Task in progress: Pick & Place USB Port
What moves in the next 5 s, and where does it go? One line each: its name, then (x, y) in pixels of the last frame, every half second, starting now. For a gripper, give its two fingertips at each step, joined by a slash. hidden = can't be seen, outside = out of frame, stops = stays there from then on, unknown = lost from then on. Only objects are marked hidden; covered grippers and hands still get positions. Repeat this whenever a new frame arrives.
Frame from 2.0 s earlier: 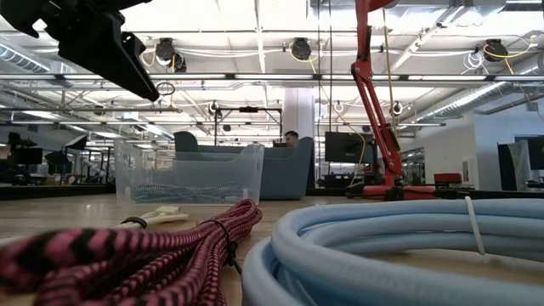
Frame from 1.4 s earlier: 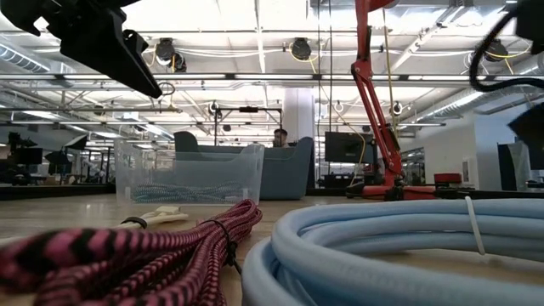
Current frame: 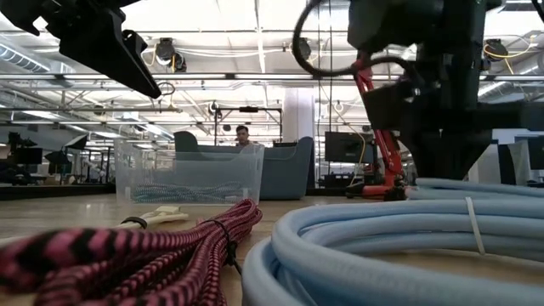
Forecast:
light blue coiled cable: (483, 191) (483, 201) (476, 201) (477, 201) (484, 200) (492, 200) (410, 154) (306, 96) (266, 105) (267, 128) (269, 145)
robot's left gripper: (160, 95)/(153, 93) (161, 95)/(153, 92) (161, 95)/(153, 92) (161, 95)/(153, 92) (161, 94)/(153, 92) (161, 94)/(153, 92) (165, 102)/(157, 100) (160, 119)/(150, 118) (161, 113)/(151, 110) (145, 111)/(132, 107) (146, 109)/(133, 105)
robot's right gripper: (441, 199)/(437, 198) (442, 200)/(420, 189) (395, 104)/(394, 110) (484, 174)/(491, 171) (510, 215)/(510, 209) (496, 212)/(493, 211) (375, 127)/(374, 126) (298, 76)/(300, 75) (274, 102)/(275, 101) (273, 124)/(274, 123) (281, 134)/(282, 132)

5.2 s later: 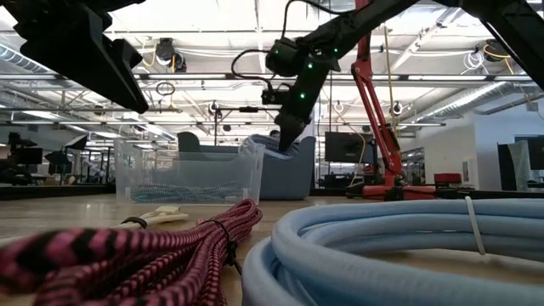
light blue coiled cable: (421, 255) (421, 255) (421, 255) (421, 255) (421, 255) (421, 255) (421, 255) (421, 255) (421, 255) (434, 256) (470, 242)
robot's left gripper: (146, 109)/(133, 105) (146, 109)/(133, 105) (146, 109)/(133, 105) (144, 111)/(131, 106) (144, 110)/(130, 107) (144, 110)/(128, 108) (154, 107)/(140, 104) (153, 108)/(138, 105) (161, 105)/(145, 104) (160, 111)/(143, 112) (160, 111)/(144, 111)
robot's right gripper: (284, 144)/(285, 143) (284, 152)/(286, 149) (267, 120)/(271, 114) (264, 20)/(267, 24) (373, 36)/(368, 58) (437, 89)/(430, 137) outside outside (471, 34)/(453, 87) outside/(537, 200) outside

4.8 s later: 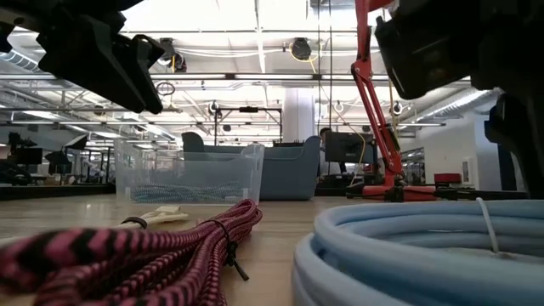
light blue coiled cable: (455, 257) (455, 206) (327, 114) (272, 95) (241, 102) (241, 133) (232, 140) (233, 143) (235, 146) hidden hidden
robot's left gripper: (161, 110)/(145, 110) (160, 111)/(144, 110) (142, 110)/(125, 105) (110, 90)/(90, 78) (72, 67)/(47, 47) (66, 59)/(40, 38) stops
robot's right gripper: outside (476, 237)/(474, 237) (312, 91)/(314, 92) (276, 66)/(277, 67) (248, 106)/(249, 106) (242, 118)/(243, 117) (242, 134)/(243, 133) (245, 134)/(246, 133) (242, 139)/(243, 138) (227, 128)/(232, 122) (222, 106)/(229, 99)

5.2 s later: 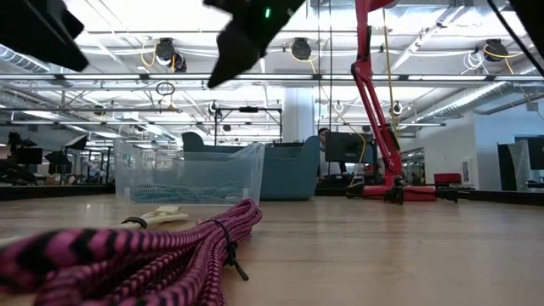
white bundled cable: hidden hidden hidden hidden hidden hidden hidden hidden (57, 86) (190, 78) (205, 127)
robot's left gripper: (84, 64)/(60, 49) (117, 93)/(98, 83) outside outside outside outside outside outside (43, 72)/(43, 73) (199, 78)/(199, 78) (198, 142)/(198, 143)
robot's right gripper: (210, 83)/(216, 77) (234, 23)/(236, 21) (284, 98)/(294, 84) (284, 98)/(296, 84) (280, 114)/(290, 100) (291, 130)/(297, 115) (295, 132)/(300, 117) (299, 131)/(304, 116) (300, 132)/(306, 119) (308, 133)/(312, 122) (316, 131)/(321, 122)

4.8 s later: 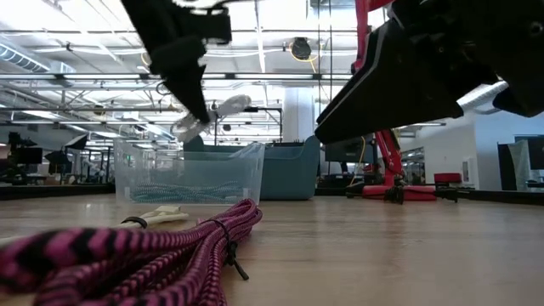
white bundled cable: (210, 117) (198, 141) (197, 142) (202, 179) (204, 188) stops
cream bundled cable: (106, 228) (106, 228) (106, 228) (106, 228) (106, 228) (106, 228) (106, 228) (106, 228) (106, 228) (106, 228) (99, 212)
robot's left gripper: (208, 121)/(208, 122) (192, 147)/(192, 147) (192, 147)/(192, 148) (193, 147)/(192, 148) (185, 108)/(182, 99) outside outside (104, 95)/(95, 62) (127, 128)/(144, 113) (108, 202)/(123, 197) (104, 243)/(117, 242)
robot's right gripper: (316, 131)/(320, 121) (316, 130)/(320, 122) (317, 130)/(321, 121) (317, 130)/(321, 121) (317, 130)/(321, 121) (316, 129)/(321, 121) (316, 133)/(320, 125) (325, 143)/(329, 134) (368, 172)/(371, 160) stops

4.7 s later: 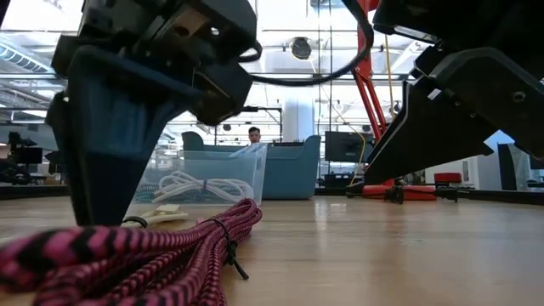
cream bundled cable: (106, 228) (95, 202) (83, 175) (104, 158) (147, 147) (190, 136) (191, 149) (187, 160) (181, 170) (182, 183) (183, 185)
robot's left gripper: (88, 231)/(100, 230) (130, 239)/(145, 237) (100, 243)/(100, 243) (127, 75)/(127, 75) (188, 77)/(188, 77) (185, 133)/(185, 133) (185, 151)/(185, 151) (186, 154)/(186, 154) (175, 169)/(175, 169) (177, 164)/(176, 169) (197, 111)/(198, 112)
robot's right gripper: (367, 172)/(370, 159) (365, 171)/(368, 159) (363, 170)/(366, 158) (357, 166)/(360, 155) (360, 176)/(363, 164) (359, 178)/(362, 166) (349, 173)/(353, 162) stops

